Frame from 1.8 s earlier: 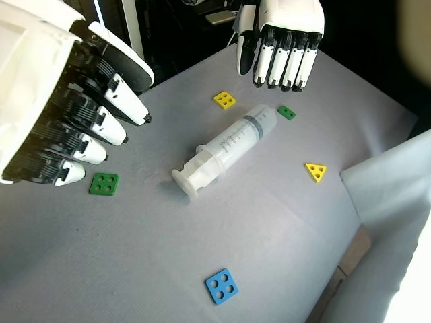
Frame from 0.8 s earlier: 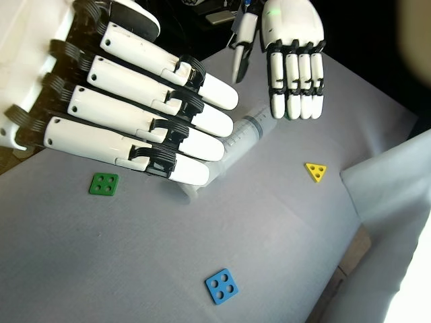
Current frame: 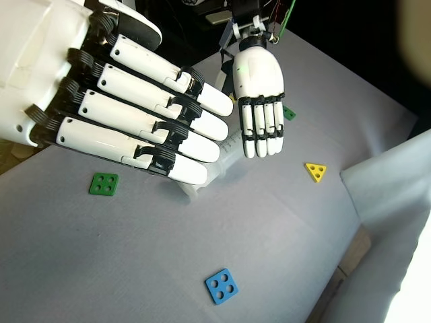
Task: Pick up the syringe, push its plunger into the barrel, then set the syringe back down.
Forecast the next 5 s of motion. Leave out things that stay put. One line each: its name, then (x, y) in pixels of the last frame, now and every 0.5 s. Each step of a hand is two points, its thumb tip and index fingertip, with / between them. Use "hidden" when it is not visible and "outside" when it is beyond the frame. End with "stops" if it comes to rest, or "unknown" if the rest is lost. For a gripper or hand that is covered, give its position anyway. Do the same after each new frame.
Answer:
large clear plastic syringe: (226, 149) (226, 149) (226, 149) (225, 147) (230, 143) (237, 139) (245, 136) (247, 134) (246, 132) (248, 131) (265, 126)
left robot hand: (160, 41)/(232, 108) (161, 40)/(233, 106) (161, 47)/(230, 117) (160, 50)/(226, 124) (158, 53)/(222, 129) (150, 60)/(200, 155) (130, 60)/(176, 165) (113, 122)/(154, 202) (143, 168)/(174, 220) (197, 134)/(216, 182) (227, 93)/(246, 154)
right robot hand: (218, 108)/(250, 157) (218, 120)/(242, 171) (220, 126)/(245, 178) (222, 129)/(240, 180) (221, 130)/(240, 167) (223, 129)/(251, 162) (233, 123)/(266, 156) (235, 120)/(269, 153) (235, 118)/(268, 152) (236, 117)/(269, 151) (247, 112)/(283, 146)

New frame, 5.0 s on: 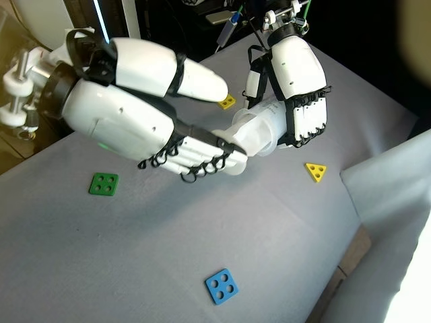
large clear plastic syringe: (265, 126) (275, 122) (274, 121) (268, 120) (256, 121) (236, 126) (232, 128) (230, 134) (231, 145) (233, 150) (233, 150)
left robot hand: (227, 93)/(246, 154) (245, 70)/(264, 131) (241, 64)/(260, 125) (213, 76)/(233, 138) (164, 104)/(190, 173) (142, 120)/(179, 200) (139, 120)/(192, 192) (137, 121)/(199, 187) (136, 122)/(196, 189) (137, 122)/(189, 190) (137, 122)/(172, 186)
right robot hand: (247, 112)/(283, 146) (251, 110)/(285, 145) (247, 109)/(280, 145) (243, 109)/(275, 145) (235, 112)/(263, 148) (216, 118)/(236, 155) (212, 120)/(231, 156) (211, 124)/(231, 161) (197, 127)/(235, 169) (182, 121)/(244, 172) (197, 115)/(241, 166)

